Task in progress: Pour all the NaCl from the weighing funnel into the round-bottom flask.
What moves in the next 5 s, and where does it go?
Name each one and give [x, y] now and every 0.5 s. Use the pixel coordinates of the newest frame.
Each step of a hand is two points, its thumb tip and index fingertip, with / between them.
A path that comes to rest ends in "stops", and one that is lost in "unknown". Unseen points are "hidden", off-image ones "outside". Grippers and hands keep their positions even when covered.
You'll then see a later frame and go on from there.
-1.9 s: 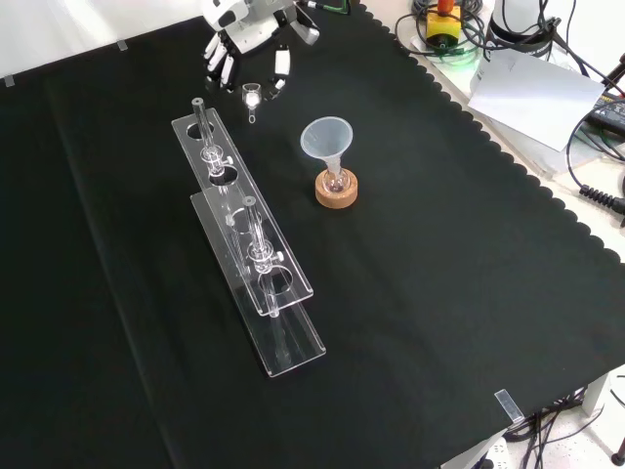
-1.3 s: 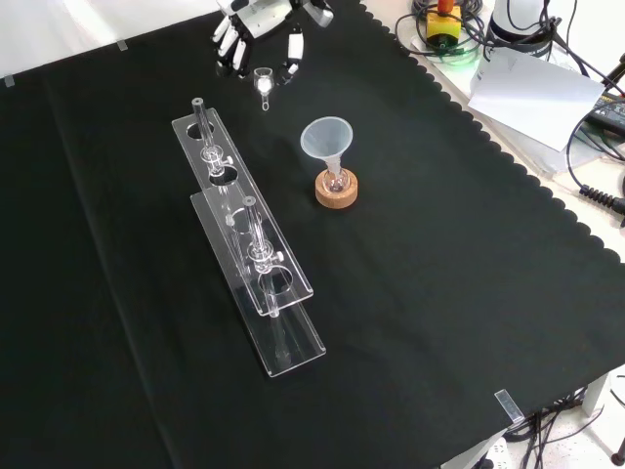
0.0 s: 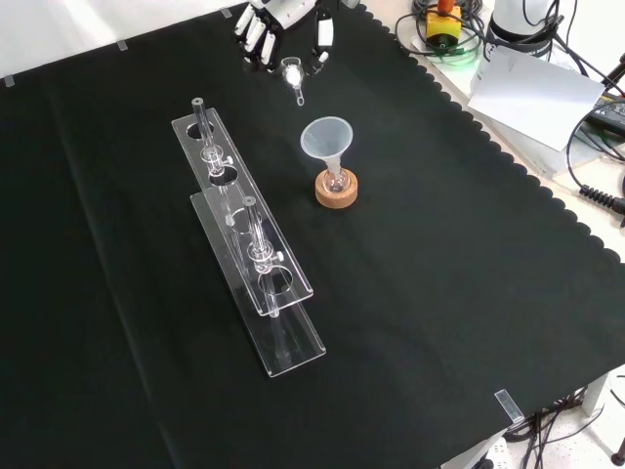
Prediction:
glass weighing funnel: [294, 76] [301, 80] [304, 85] [304, 86] [305, 87] [307, 89] [309, 90] stops
five-fingered robot hand: [310, 72]/[272, 73] [317, 75]/[279, 78] [321, 78]/[283, 85] [321, 79]/[284, 87] [323, 80]/[286, 89] [325, 82]/[287, 90] [326, 83]/[288, 92] stops

